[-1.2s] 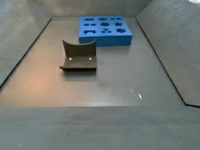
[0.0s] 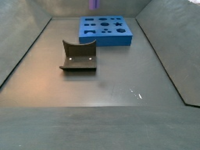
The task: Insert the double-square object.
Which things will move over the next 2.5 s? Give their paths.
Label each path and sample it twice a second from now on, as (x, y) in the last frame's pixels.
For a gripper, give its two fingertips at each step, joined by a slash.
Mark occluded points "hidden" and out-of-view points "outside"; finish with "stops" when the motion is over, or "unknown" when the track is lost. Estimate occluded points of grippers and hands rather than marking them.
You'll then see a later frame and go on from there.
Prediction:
purple double-square peg: (94, 2) (92, 4) (91, 7) (91, 11) (90, 15) (91, 20)
robot gripper: outside outside (92, 6)/(92, 4) (91, 8)/(91, 7) (90, 13)/(90, 12) (91, 19)/(91, 17)

